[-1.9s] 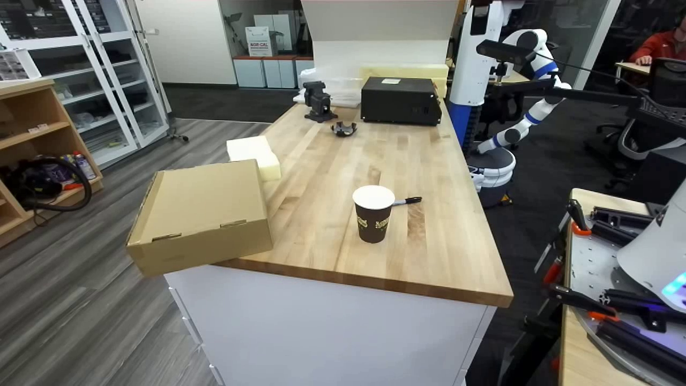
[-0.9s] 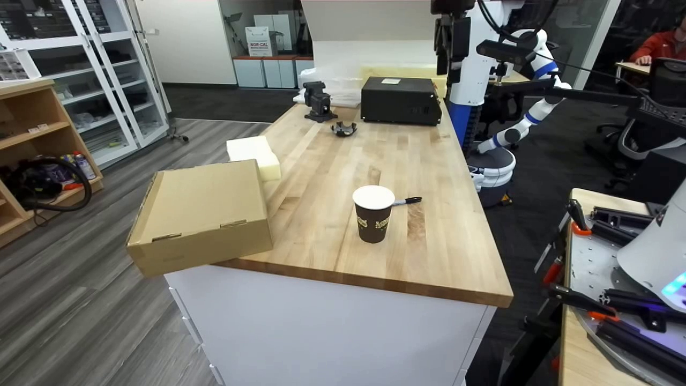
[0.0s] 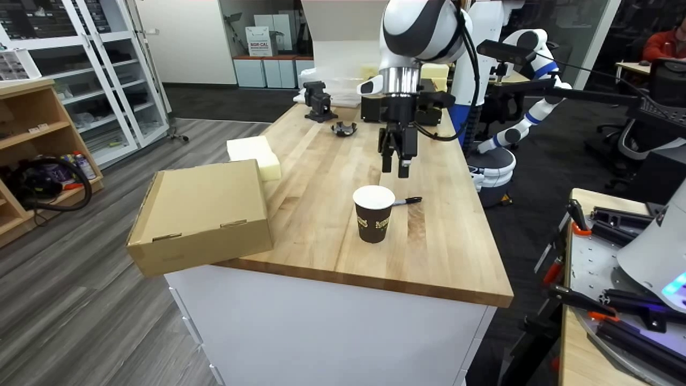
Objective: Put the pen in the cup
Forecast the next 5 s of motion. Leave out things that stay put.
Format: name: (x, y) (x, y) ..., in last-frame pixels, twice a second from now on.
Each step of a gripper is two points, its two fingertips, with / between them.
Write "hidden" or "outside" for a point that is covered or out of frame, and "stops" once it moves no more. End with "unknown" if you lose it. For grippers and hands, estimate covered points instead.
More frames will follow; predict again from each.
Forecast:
gripper: (387, 171)/(403, 177) (391, 184)/(404, 190) (395, 187)/(406, 195) (394, 188)/(407, 196) (398, 184)/(409, 197) (398, 185)/(406, 200) (391, 182)/(404, 199) (373, 184)/(385, 203) (374, 197)/(384, 215) (375, 203)/(380, 212) (377, 207)/(378, 209)

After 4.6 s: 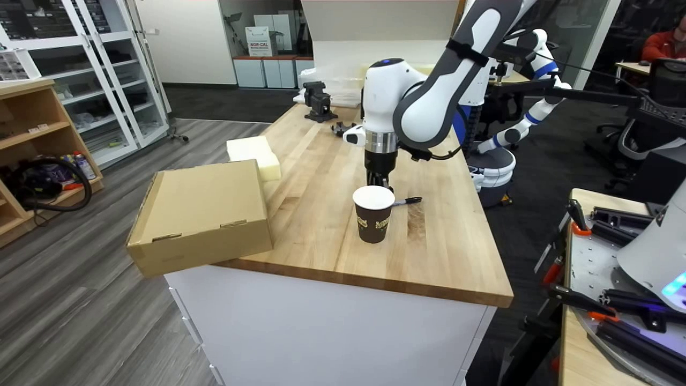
gray marker pen with black cap: (401, 203) (402, 201) (405, 202) (407, 199) (408, 197) (413, 196) (424, 198) stops
gripper: (375, 204)/(379, 211) (378, 208)/(379, 210) (382, 210)/(383, 212) (387, 209)/(388, 211) (389, 200)/(390, 202) (390, 191)/(392, 193) (392, 181)/(398, 189) (391, 174)/(405, 190) (394, 179)/(411, 195) (400, 188)/(418, 205) (407, 191)/(426, 208)

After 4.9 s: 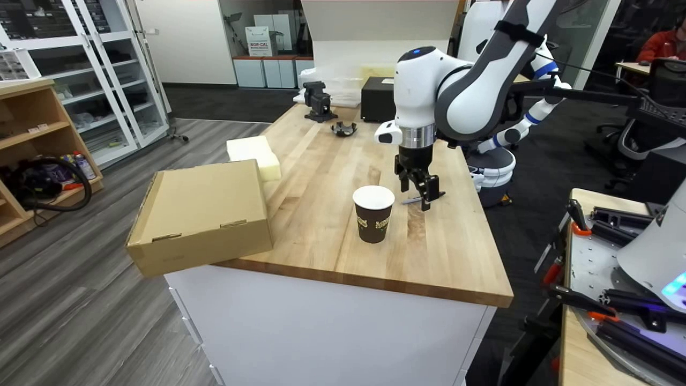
gray marker pen with black cap: (423, 198) (423, 198) (423, 198) (423, 198) (423, 198) (423, 199) (423, 201) (422, 202) (432, 191) (431, 177) (418, 165)
gripper: (405, 191)/(424, 208) (413, 193)/(425, 205) (412, 184)/(428, 201) (410, 188)/(418, 196) (401, 193)/(405, 198) (400, 195)/(408, 205) (403, 200)/(405, 202) (400, 203)/(403, 206) (412, 203)/(414, 205) (415, 181)/(417, 183) (399, 167)/(402, 169)

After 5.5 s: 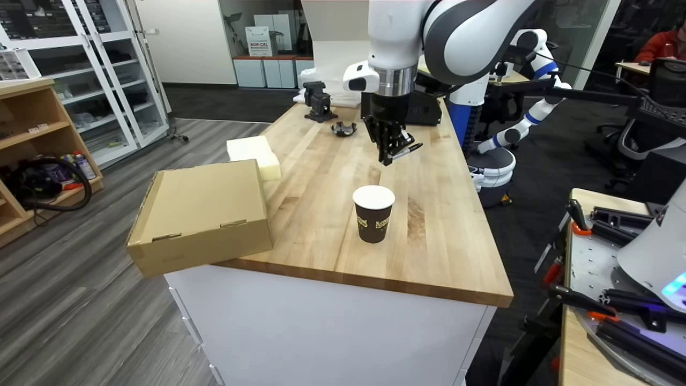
gray marker pen with black cap: (404, 152) (391, 162) (382, 170) (374, 177) (367, 180) (362, 183) (355, 181) (344, 175) stops
gripper: (383, 160)/(386, 163) (370, 173)/(374, 175) (365, 183)/(369, 185) (356, 189)/(360, 191) (348, 190)/(352, 192) (346, 192)/(350, 194) (337, 197)/(341, 199) (316, 188)/(320, 191) (321, 171)/(325, 174) (317, 167)/(320, 171) (320, 163)/(323, 166)

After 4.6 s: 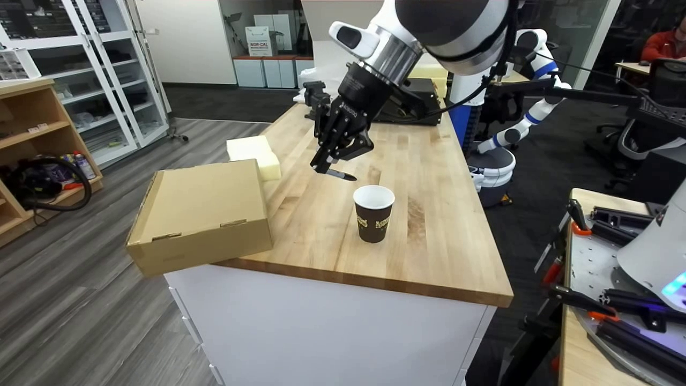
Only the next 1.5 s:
gray marker pen with black cap: (338, 174) (342, 174) (348, 172) (375, 198)
gripper: (316, 167)/(320, 171) (322, 163)/(325, 166) (329, 158)/(331, 162) (334, 150)/(343, 165)

